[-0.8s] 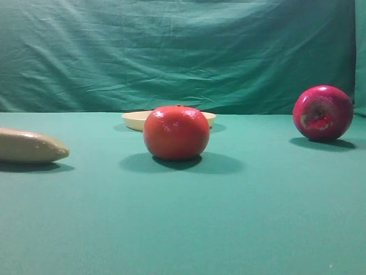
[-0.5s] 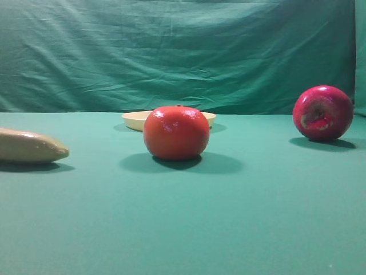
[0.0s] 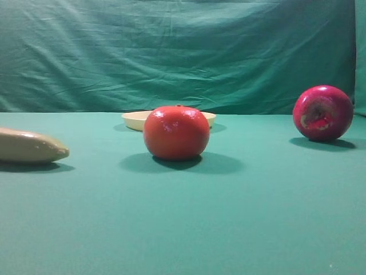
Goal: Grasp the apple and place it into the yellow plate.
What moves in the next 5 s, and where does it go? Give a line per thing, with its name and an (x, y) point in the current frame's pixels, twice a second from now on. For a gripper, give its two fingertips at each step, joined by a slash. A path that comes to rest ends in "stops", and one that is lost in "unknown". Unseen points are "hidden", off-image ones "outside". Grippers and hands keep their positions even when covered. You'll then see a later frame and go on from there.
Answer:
dark red apple: (323, 113) (323, 113) (323, 113) (323, 113) (323, 113) (323, 113) (324, 113) (327, 113) (327, 111) (296, 88) (216, 50)
black robot gripper: outside outside outside outside outside outside (332, 61)/(363, 65) (314, 97)/(357, 100) (301, 125)/(349, 127) (275, 109)/(311, 113) (197, 68)/(229, 73)

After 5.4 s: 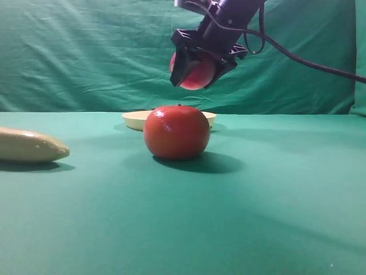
dark red apple: (193, 68) (186, 81) (184, 99) (185, 104) stops
black robot gripper: (174, 85)/(206, 88) (167, 98)/(199, 100) (162, 102)/(200, 104) (175, 62)/(202, 62) outside outside outside outside outside outside outside

